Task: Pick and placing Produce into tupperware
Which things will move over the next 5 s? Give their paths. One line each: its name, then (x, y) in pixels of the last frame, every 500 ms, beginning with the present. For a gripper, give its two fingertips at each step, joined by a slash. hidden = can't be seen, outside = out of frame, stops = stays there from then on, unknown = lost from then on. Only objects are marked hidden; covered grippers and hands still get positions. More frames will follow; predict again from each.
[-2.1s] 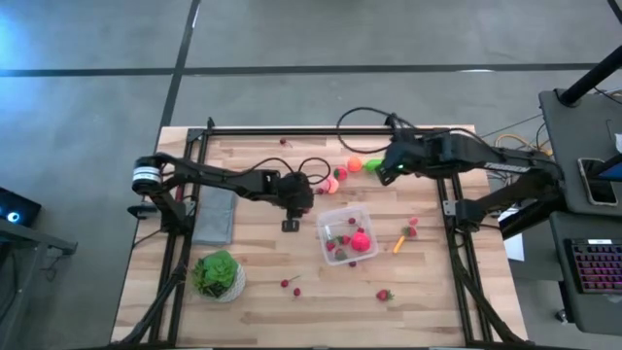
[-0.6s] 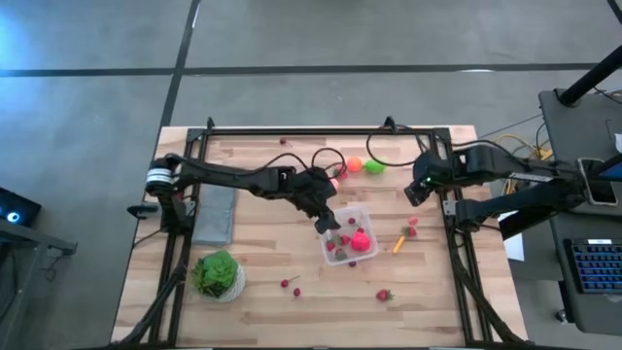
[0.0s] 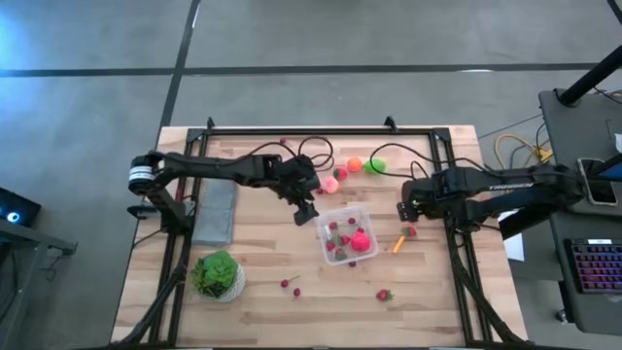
small pink strawberry: (413, 222) hidden hidden hidden (410, 224) hidden hidden (339, 231) stops
robot's left gripper: (314, 198)/(318, 212) (305, 181)/(309, 197) (304, 179)/(308, 195) (304, 179)/(308, 194) (304, 179)/(308, 194) (305, 178)/(309, 194) (305, 179)/(309, 194) (295, 183)/(299, 198) (295, 183)/(299, 198) (295, 180)/(298, 195) (275, 139)/(289, 144)
robot's right gripper: (410, 219)/(426, 218) (411, 225)/(428, 224) (407, 224)/(423, 223) (403, 223)/(415, 222) (404, 220)/(414, 219) (402, 222)/(408, 221) (374, 213)/(379, 212) (347, 220)/(355, 214) (383, 219)/(396, 212) (402, 222)/(416, 218) (401, 216)/(415, 212)

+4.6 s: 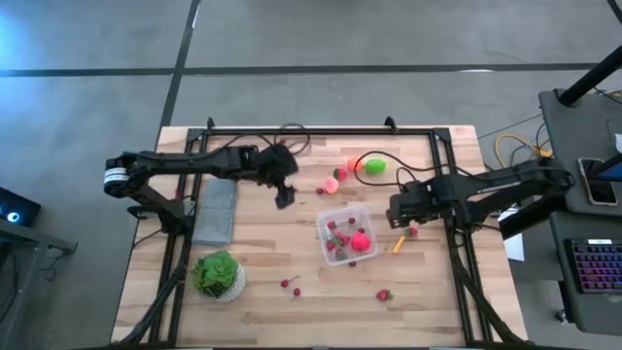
robot's left gripper: (291, 171)/(297, 186) (277, 139)/(290, 143) (279, 136)/(292, 135) (273, 137)/(287, 137) (274, 141)/(287, 141) (277, 140)/(286, 140) (277, 142)/(284, 142) (283, 145)/(287, 145) (309, 154)/(312, 157) (341, 206)/(342, 211) (337, 217)/(339, 222)
robot's right gripper: (401, 220)/(416, 217) (401, 215)/(415, 210) (401, 214)/(415, 209) (401, 212)/(415, 207) (401, 212)/(415, 207) (402, 212)/(415, 208) (402, 212)/(415, 208) (402, 212)/(415, 208) (400, 206)/(415, 202) (404, 172)/(418, 169) (400, 184)/(413, 180)

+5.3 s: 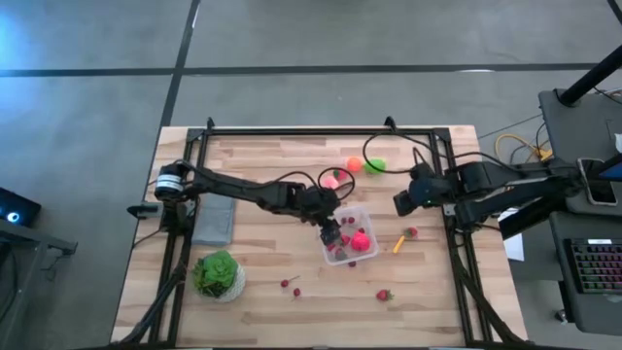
red strawberry with green top: (410, 232) hidden hidden hidden hidden hidden hidden hidden hidden hidden (356, 223)
robot's left gripper: (334, 214)/(340, 224) (318, 224)/(324, 238) (313, 227)/(319, 241) (313, 226)/(319, 241) (312, 225)/(319, 240) (311, 224)/(317, 238) (307, 220)/(313, 234) (308, 216)/(314, 229) (301, 214)/(306, 228) (284, 204)/(292, 217) (304, 197)/(310, 211)
robot's right gripper: (397, 201)/(409, 195) (411, 231)/(424, 224) (419, 238)/(424, 224) (416, 240)/(418, 227) (411, 240)/(414, 227) (407, 236)/(411, 224) (407, 234)/(411, 226) (408, 239)/(412, 232) (380, 232)/(385, 226) (354, 226)/(363, 214) (367, 189)/(383, 176)

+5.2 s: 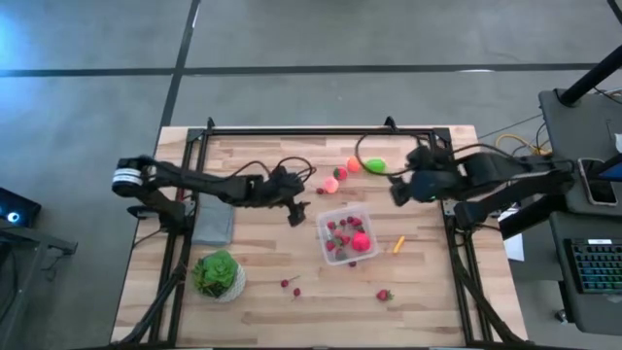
dark red cherry: (320, 191) (320, 191) (320, 191) (320, 191) (320, 191) (320, 191) (318, 188) (321, 196) (329, 212) (336, 227) (339, 233)
robot's left gripper: (303, 188)/(310, 201) (316, 178)/(322, 191) (319, 183)/(324, 196) (318, 187)/(321, 198) (318, 186)/(320, 193) (319, 187)/(320, 191) (315, 186)/(316, 189) (315, 213)/(315, 216) (333, 226)/(334, 232) (319, 221)/(322, 233) (283, 227)/(286, 239)
robot's right gripper: (389, 177)/(405, 165) (401, 167)/(417, 154) (403, 159)/(420, 148) (403, 152)/(421, 143) (400, 153)/(418, 145) (396, 154)/(414, 146) (387, 166)/(404, 157) (391, 172)/(406, 163) (402, 186)/(418, 176) (411, 232)/(425, 220) (392, 247)/(408, 246)

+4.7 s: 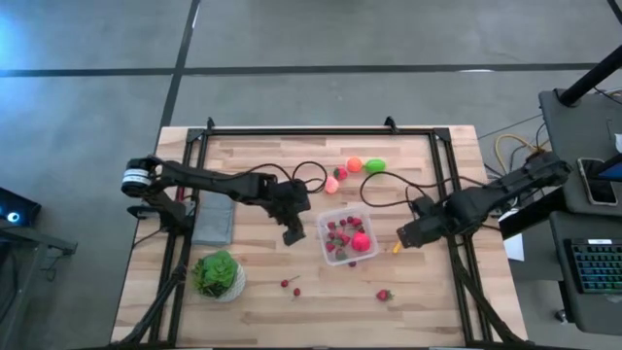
small yellow-orange carrot: (398, 244) hidden hidden hidden hidden hidden hidden (354, 228) stops
robot's left gripper: (302, 223)/(305, 235) (278, 225)/(281, 238) (273, 216)/(275, 229) (274, 210)/(277, 223) (275, 209)/(278, 223) (275, 210)/(278, 223) (275, 210)/(278, 223) (281, 208)/(285, 221) (299, 187)/(306, 194) (321, 179)/(330, 185) (318, 175)/(330, 181)
robot's right gripper: (410, 238)/(426, 232) (393, 247)/(409, 248) (396, 247)/(409, 249) (397, 246)/(404, 247) (396, 246)/(399, 246) (382, 236)/(385, 236) (357, 218)/(362, 216) (351, 208)/(364, 205) (373, 193)/(391, 189) (394, 187)/(418, 181) (406, 174)/(429, 166)

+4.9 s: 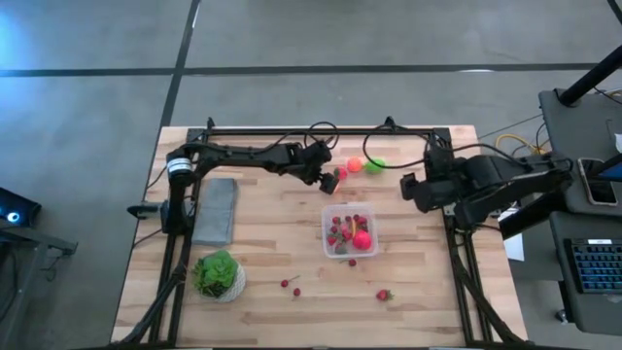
pink peach: (329, 185) (329, 185) (330, 184) (330, 182) (330, 181) (329, 181) (329, 183) (334, 198) (338, 213) (341, 226) (340, 231)
robot's left gripper: (319, 177)/(331, 183) (319, 172)/(332, 180) (324, 178)/(336, 186) (325, 179)/(337, 187) (327, 175)/(338, 185) (325, 178)/(336, 187) (323, 178)/(333, 187) (329, 182)/(336, 190) (342, 208)/(343, 220) (337, 226)/(342, 234) (334, 222)/(341, 235)

